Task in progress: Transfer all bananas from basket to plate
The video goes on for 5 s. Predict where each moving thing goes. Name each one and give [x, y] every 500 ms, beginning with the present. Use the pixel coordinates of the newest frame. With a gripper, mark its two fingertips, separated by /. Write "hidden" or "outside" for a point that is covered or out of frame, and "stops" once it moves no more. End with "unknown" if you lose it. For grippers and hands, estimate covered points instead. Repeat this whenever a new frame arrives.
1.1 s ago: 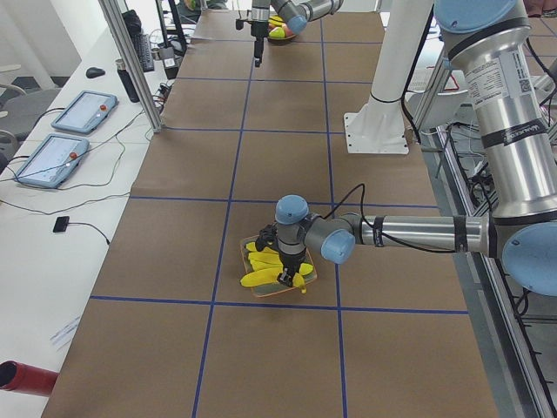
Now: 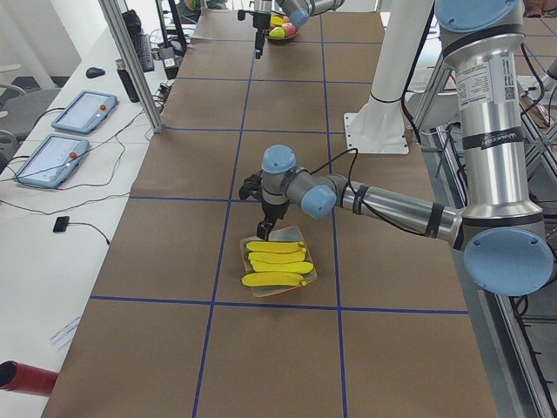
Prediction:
robot's left gripper: [265, 238]/[279, 218] [250, 207]/[262, 188] [236, 218]/[245, 196] [220, 236]/[227, 212] [224, 239]/[231, 213] [228, 243]/[235, 217] [227, 246]/[233, 221] [226, 247]/[233, 222] [226, 248]/[233, 223] [226, 247]/[233, 221] [223, 243]/[231, 217]
robot's right gripper: [258, 59]/[261, 56] [256, 39]/[259, 36] [268, 25]/[269, 19] [277, 24]/[277, 17] [276, 25]/[276, 19] [271, 23]/[270, 17] [272, 20]/[270, 14] stops

